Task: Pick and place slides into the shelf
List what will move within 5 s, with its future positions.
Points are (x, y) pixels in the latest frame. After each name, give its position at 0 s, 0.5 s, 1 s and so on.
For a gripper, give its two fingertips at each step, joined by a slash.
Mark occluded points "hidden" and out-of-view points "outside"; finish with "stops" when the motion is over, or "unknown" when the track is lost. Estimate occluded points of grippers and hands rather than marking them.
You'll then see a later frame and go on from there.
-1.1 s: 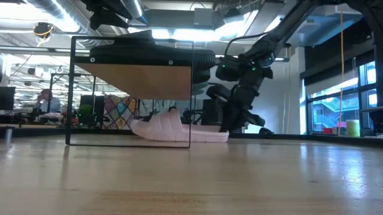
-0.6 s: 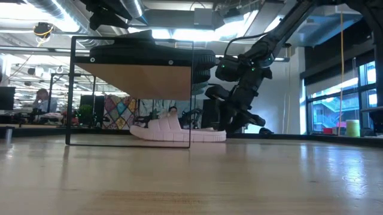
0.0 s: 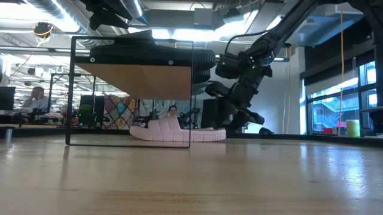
robot's left gripper: (128, 27)/(131, 20) (128, 27)/(131, 20) (128, 28)/(131, 20) (128, 28)/(131, 20) (128, 27)/(131, 20) (128, 27)/(131, 20) (128, 28)/(131, 20) (130, 25)/(133, 17) (135, 11)/(136, 1) (116, 23)/(116, 14) (111, 25)/(111, 16)
robot's right gripper: (217, 130)/(225, 136) (232, 124)/(241, 127) (231, 126)/(239, 128) (230, 127)/(239, 130) (224, 131)/(233, 134) (219, 128)/(228, 132) (218, 126)/(226, 131) (236, 80)/(242, 85) (254, 43)/(253, 52) (269, 38)/(267, 46) (275, 50)/(273, 56)

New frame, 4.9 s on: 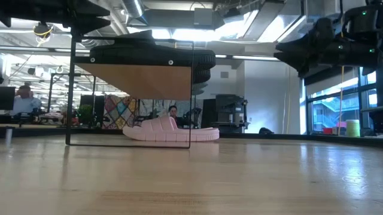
robot's left gripper: (111, 23)/(111, 15) (109, 41)/(109, 33) (105, 55)/(106, 47) (108, 66)/(109, 59) stops
robot's right gripper: (275, 48)/(273, 55) (281, 53)/(277, 61) (287, 44)/(281, 52) (295, 35)/(288, 45) (305, 28)/(296, 38) (292, 58)/(293, 65) (292, 74)/(294, 80) stops

